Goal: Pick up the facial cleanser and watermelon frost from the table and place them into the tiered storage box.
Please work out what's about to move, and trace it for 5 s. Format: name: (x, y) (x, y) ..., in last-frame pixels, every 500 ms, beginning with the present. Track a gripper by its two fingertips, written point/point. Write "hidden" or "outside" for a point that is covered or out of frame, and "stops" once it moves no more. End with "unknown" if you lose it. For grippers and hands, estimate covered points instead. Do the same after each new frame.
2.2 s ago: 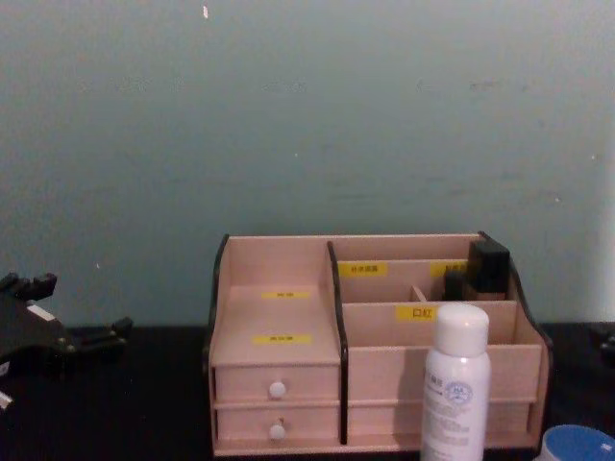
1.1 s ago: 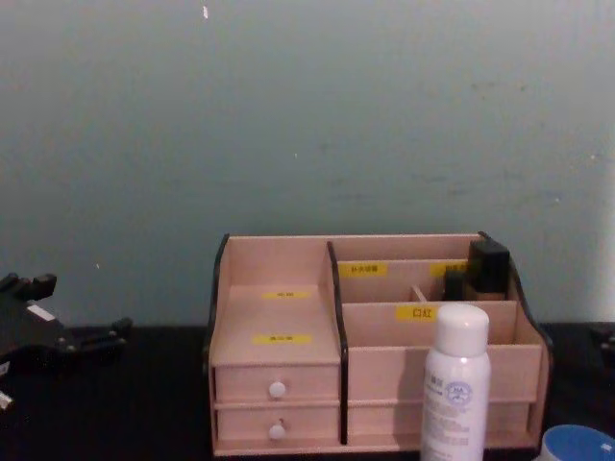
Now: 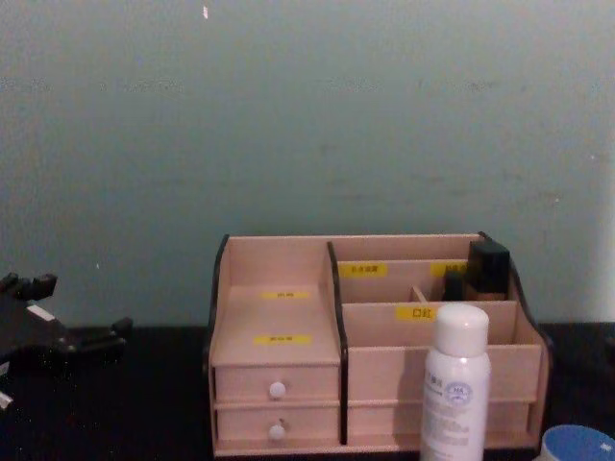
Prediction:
right gripper: (607, 348)/(613, 305) (563, 400)/(613, 348) (500, 430)/(557, 371) (468, 420)/(526, 367) (436, 409)/(494, 363) (429, 410)/(486, 367) (417, 417)/(473, 373) (415, 417)/(471, 375) (418, 413)/(468, 377) (421, 409)/(465, 379) (423, 407)/(463, 381)

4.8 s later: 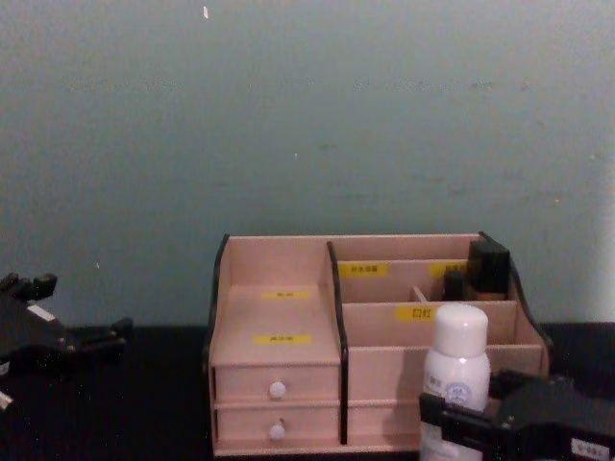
white spray bottle: (455, 398) (455, 398) (471, 368) (458, 302) (445, 237) (426, 205) (406, 209) (402, 224) (398, 243) (395, 259) (393, 264)
right gripper: (423, 407)/(463, 381) (423, 407)/(463, 381) (430, 371)/(477, 346) (422, 303)/(464, 284) (414, 235)/(452, 223) (397, 203)/(432, 193) (378, 206)/(412, 196) (374, 221)/(408, 210) (371, 242)/(404, 229) (368, 258)/(401, 244) (367, 263)/(401, 249)

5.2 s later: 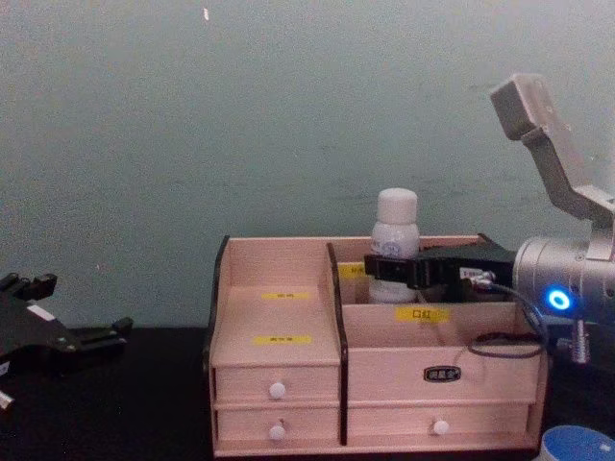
right gripper: (367, 264)/(401, 250) (363, 265)/(405, 249) (360, 266)/(408, 247) (363, 249)/(415, 232) (387, 206)/(443, 195) (448, 208)/(506, 193) (518, 297)/(572, 269) (545, 374)/(599, 339) (548, 420)/(605, 381) (549, 458)/(609, 419) (548, 459)/(607, 428)

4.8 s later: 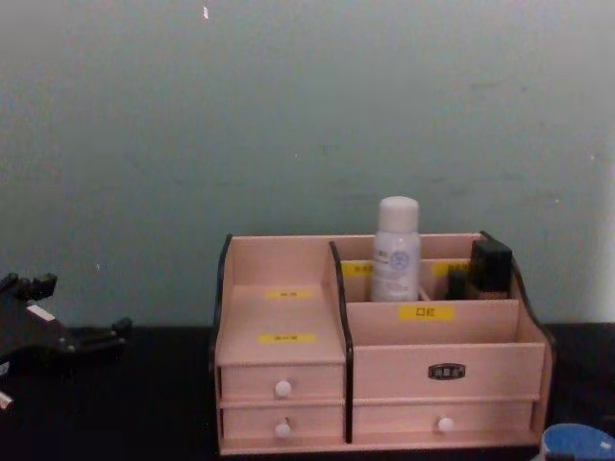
frosted jar with blue lid: (570, 459) (570, 459) (570, 459) (570, 459) (570, 459) (570, 459) (572, 459) (571, 459) (559, 452) (513, 414) (444, 361)
right gripper: (548, 459)/(607, 428) outside outside outside outside outside outside (557, 459)/(594, 435) (546, 449)/(583, 418) (500, 407)/(537, 375) (428, 352)/(465, 321)

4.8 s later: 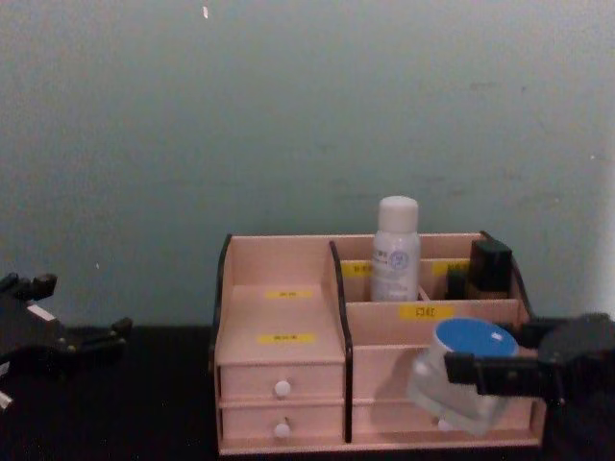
frosted jar with blue lid: (464, 376) (405, 333) (350, 308) (307, 297) (292, 300) (287, 303) (289, 304) stops
right gripper: (449, 367)/(486, 336) (387, 324)/(424, 291) (330, 295)/(364, 266) (285, 281)/(318, 256) (271, 284)/(302, 261) (266, 291)/(297, 268) (267, 292)/(297, 269) (267, 293)/(298, 270) (268, 294)/(298, 270) (265, 298)/(301, 268) (263, 299)/(303, 266)

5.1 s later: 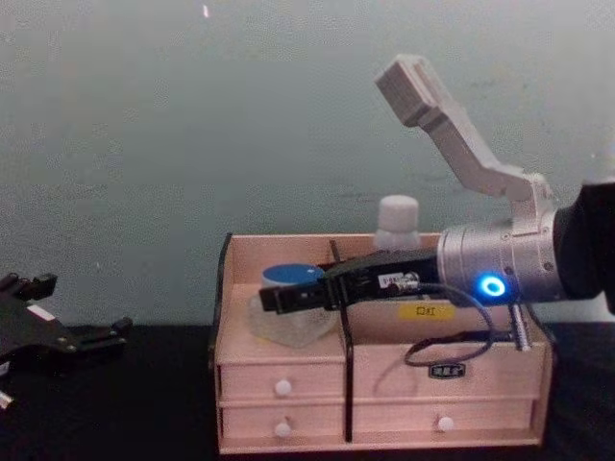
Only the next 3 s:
right gripper: (262, 300)/(303, 266) (312, 282)/(360, 252) (362, 264)/(418, 237) (530, 348)/(576, 301) outside outside outside

